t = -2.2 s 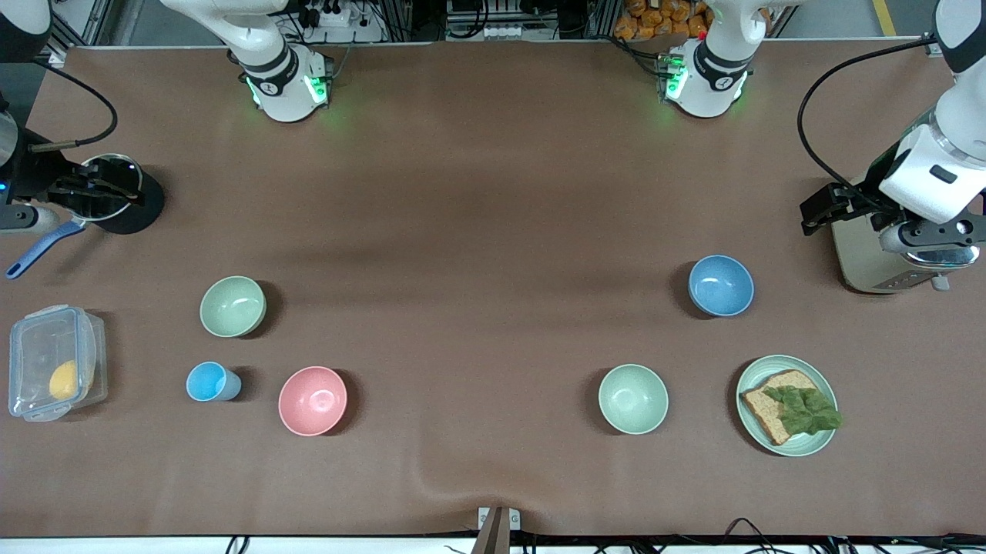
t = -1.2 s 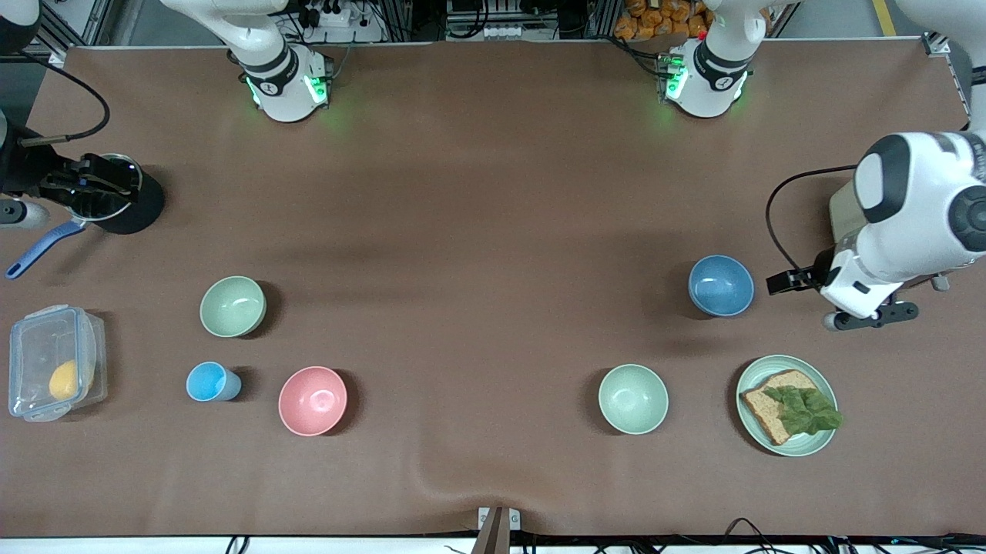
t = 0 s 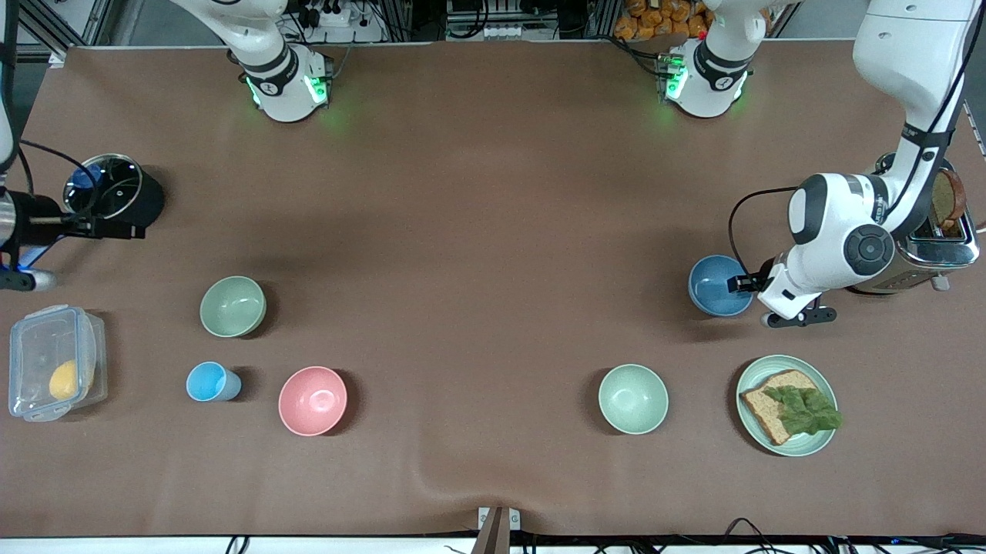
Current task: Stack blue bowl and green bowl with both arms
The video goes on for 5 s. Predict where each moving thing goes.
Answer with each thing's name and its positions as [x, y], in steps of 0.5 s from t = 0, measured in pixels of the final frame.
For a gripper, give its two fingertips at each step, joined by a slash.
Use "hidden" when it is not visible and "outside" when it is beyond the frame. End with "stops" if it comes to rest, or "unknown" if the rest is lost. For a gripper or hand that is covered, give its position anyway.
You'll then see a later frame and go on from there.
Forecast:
blue bowl: [721, 286] [718, 288] [716, 290] [716, 292] [717, 293] [718, 297] [718, 299] [720, 301] [721, 303] [721, 305] [711, 305]
green bowl: [233, 306] [233, 306] [233, 306] [233, 306] [233, 304] [234, 291] [244, 293] [286, 308] [364, 317] [428, 309] [487, 306]
robot's left gripper: [733, 290]/[762, 286] [732, 290]/[756, 287] [735, 290]/[750, 289] [741, 291]/[744, 290] [743, 292]/[745, 292] [745, 295]/[747, 295] [746, 297]/[748, 296] [747, 298]/[749, 298] [749, 303]/[752, 303] [751, 304]/[753, 304] [742, 304]/[744, 304]
robot's right gripper: [101, 228]/[144, 233] [137, 264]/[173, 266] [168, 271]/[202, 272] [195, 282]/[225, 284] [206, 286]/[229, 287] [219, 288]/[220, 288] [220, 287]/[222, 287] [267, 304]/[269, 304] [350, 307]/[352, 308] [409, 297]/[411, 298] [471, 290]/[473, 292]

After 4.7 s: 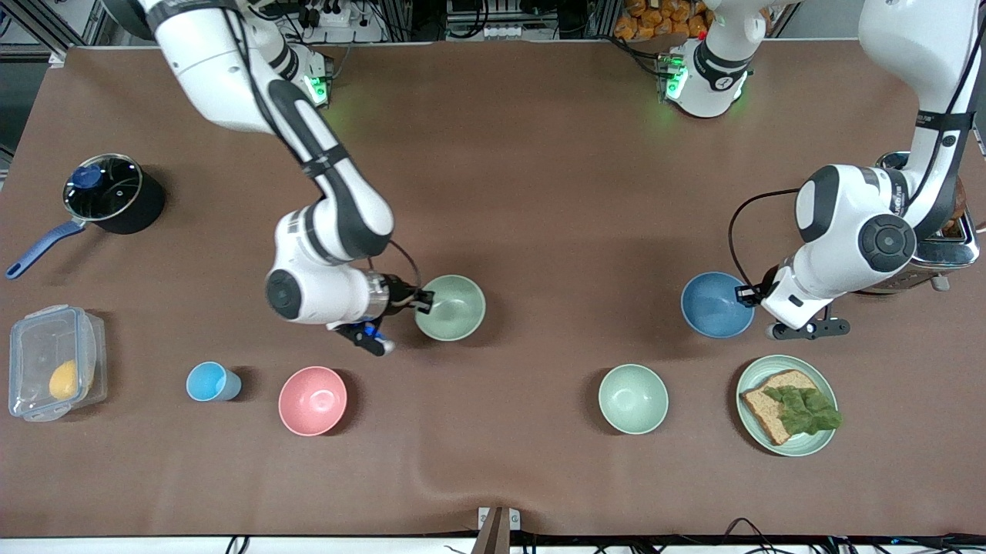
blue bowl: [718, 305] [707, 305] [681, 305] [649, 299] [601, 295] [551, 292] [514, 293] [513, 297] stops
green bowl: [450, 308] [503, 305] [513, 305] [513, 305] [513, 305] [513, 305] [513, 305] [513, 305] [513, 305] [513, 305] hidden
robot's left gripper: [747, 304]/[750, 303] [738, 305]/[741, 304] [712, 304]/[714, 303] [681, 296]/[683, 296] [636, 289]/[638, 289] [575, 283]/[577, 283] [542, 285]/[544, 284] stops
robot's right gripper: [431, 294]/[433, 296] [489, 290]/[491, 291] [491, 287]/[505, 302] [465, 303]/[476, 339] [452, 311]/[458, 350] [469, 303]/[475, 341] stops

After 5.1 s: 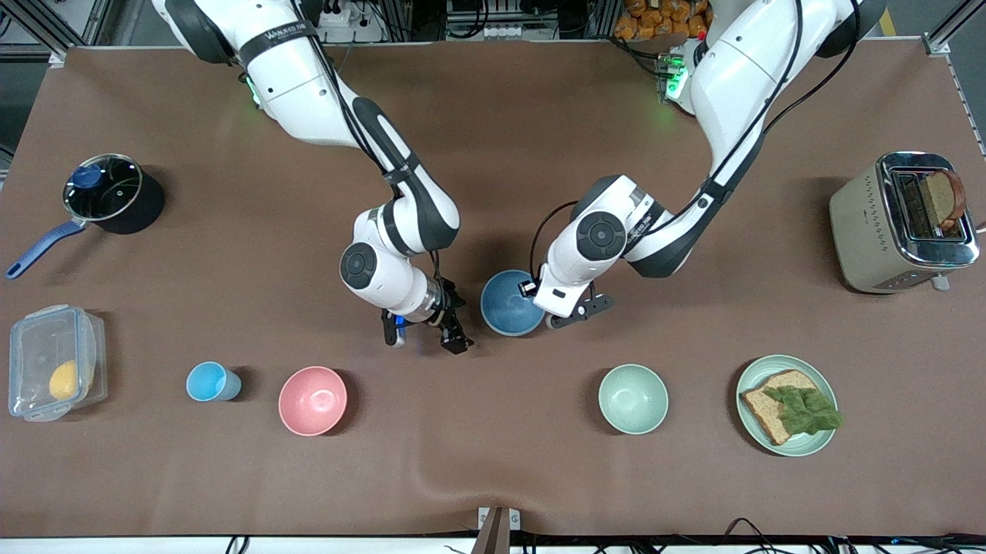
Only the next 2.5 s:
robot's left gripper: [535, 292]/[546, 288] [527, 309]/[564, 294] [637, 314]/[683, 293] [754, 233]/[814, 220] [814, 199]/[879, 192] [847, 192]/[912, 185]
robot's right gripper: [463, 306]/[470, 343] [463, 306]/[471, 343] [463, 306]/[471, 342] [424, 304]/[442, 340] [305, 280]/[340, 302] [176, 243]/[219, 248]

